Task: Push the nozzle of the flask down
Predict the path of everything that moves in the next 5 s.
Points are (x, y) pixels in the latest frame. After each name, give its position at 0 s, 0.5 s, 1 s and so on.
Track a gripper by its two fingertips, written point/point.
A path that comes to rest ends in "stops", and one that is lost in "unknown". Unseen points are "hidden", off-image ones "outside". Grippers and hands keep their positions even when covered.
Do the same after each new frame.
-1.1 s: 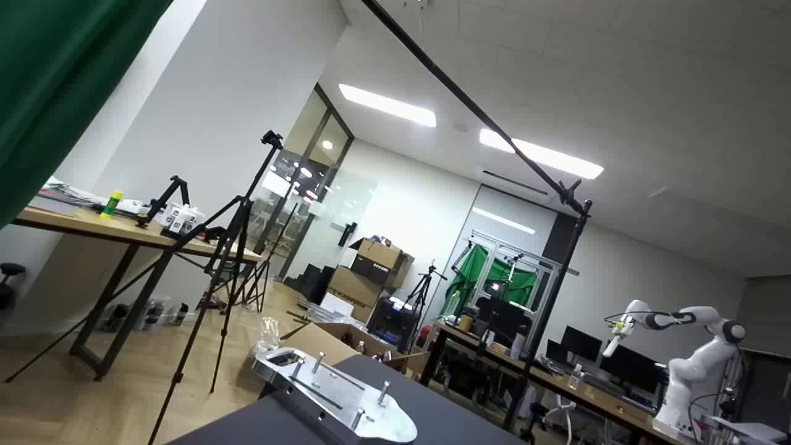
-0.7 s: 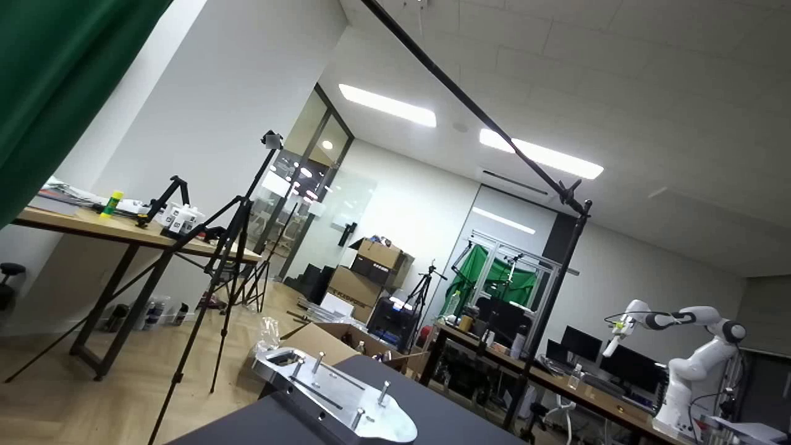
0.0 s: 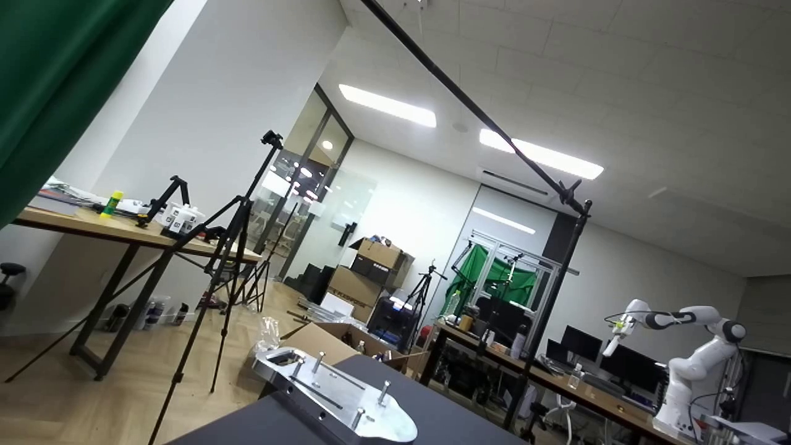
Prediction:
black robot gripper: outside (737, 298)/(758, 311) (748, 340)/(759, 344) (756, 366)/(767, 373) (764, 393)/(776, 403) (767, 413)/(778, 427) (764, 422)/(773, 436) (775, 427)/(784, 440) (778, 418)/(788, 431) outside outside

